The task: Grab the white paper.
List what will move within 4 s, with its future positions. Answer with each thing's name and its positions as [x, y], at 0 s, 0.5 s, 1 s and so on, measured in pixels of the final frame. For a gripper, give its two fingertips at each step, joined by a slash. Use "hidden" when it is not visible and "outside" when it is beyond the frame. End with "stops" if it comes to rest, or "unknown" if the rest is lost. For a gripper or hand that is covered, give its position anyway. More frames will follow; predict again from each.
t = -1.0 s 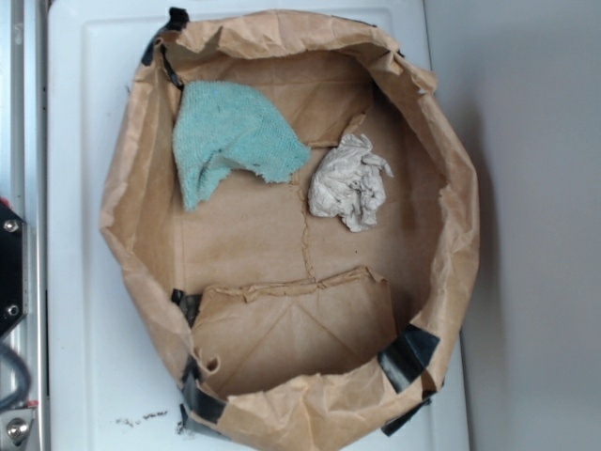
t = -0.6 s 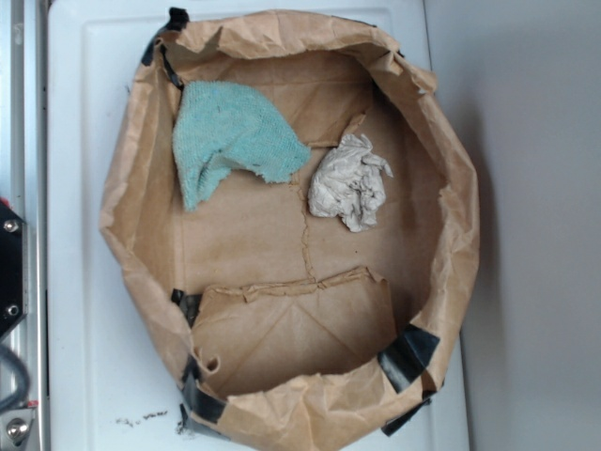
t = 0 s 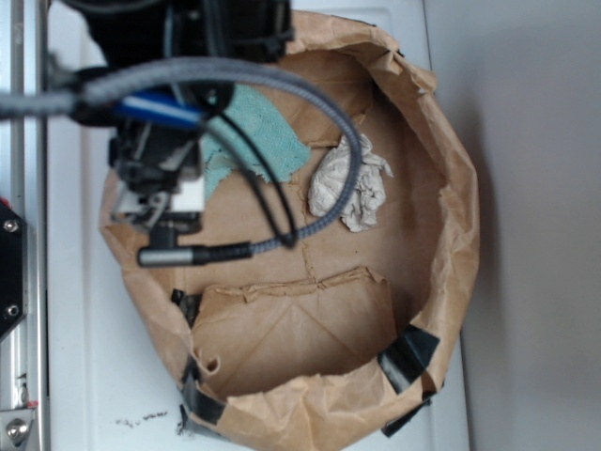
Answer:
crumpled white paper: [348, 183] [348, 183] [348, 183] [348, 183] [348, 183] [349, 183] [353, 182] [358, 179] [360, 174]
brown paper bag: [290, 228] [290, 228] [290, 228] [290, 228] [290, 228] [292, 229] [299, 233] stops
teal cloth: [231, 136] [231, 136] [231, 136] [231, 136] [231, 136] [233, 137] [241, 143] [248, 145] [246, 145]
black robot gripper: [193, 105]/[263, 120] [201, 107]/[272, 123] [250, 162]/[314, 186] [276, 164]/[340, 188] [303, 166]/[366, 190] [326, 166]/[388, 190] [335, 158]/[393, 183] [347, 157]/[392, 177] [350, 153]/[391, 171]

